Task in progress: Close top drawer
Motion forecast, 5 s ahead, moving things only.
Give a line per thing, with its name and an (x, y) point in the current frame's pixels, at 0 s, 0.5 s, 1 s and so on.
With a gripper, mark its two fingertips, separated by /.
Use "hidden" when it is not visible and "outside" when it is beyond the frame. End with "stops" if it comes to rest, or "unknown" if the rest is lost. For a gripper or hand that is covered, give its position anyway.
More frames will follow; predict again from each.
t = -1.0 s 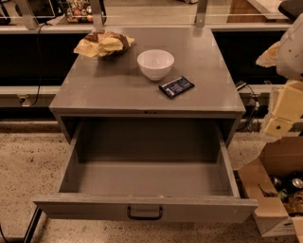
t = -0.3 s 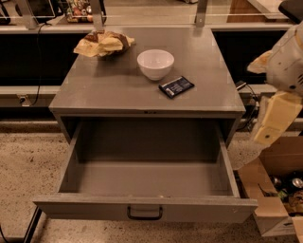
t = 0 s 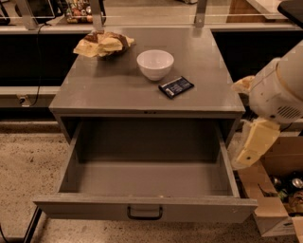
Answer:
robot gripper with yellow fingers: (231, 87)/(235, 166) (217, 114)/(217, 180) (206, 147)/(205, 181) (208, 177)/(208, 189) (207, 187)/(207, 192) (203, 197)/(204, 202) (197, 215)/(197, 220) (189, 231)/(190, 236) (184, 239)/(185, 241) (181, 229)/(181, 234) (180, 217)/(181, 222)

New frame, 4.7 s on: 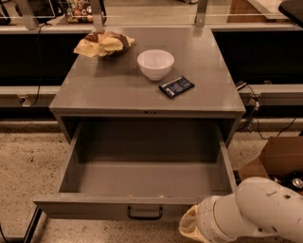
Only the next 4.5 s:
gray top drawer: (147, 172) (147, 164) (147, 156) (148, 148) (148, 141) (148, 134) (148, 129) (149, 126) (149, 124) (149, 122)
robot gripper with yellow fingers: (179, 225)/(180, 231) (180, 214)/(181, 218) (180, 202)/(181, 206) (180, 191)/(182, 195) (181, 182)/(182, 186) (182, 172)/(183, 176) (181, 164)/(182, 168) (178, 157)/(180, 161) (176, 153)/(177, 157) (173, 153)/(174, 156)

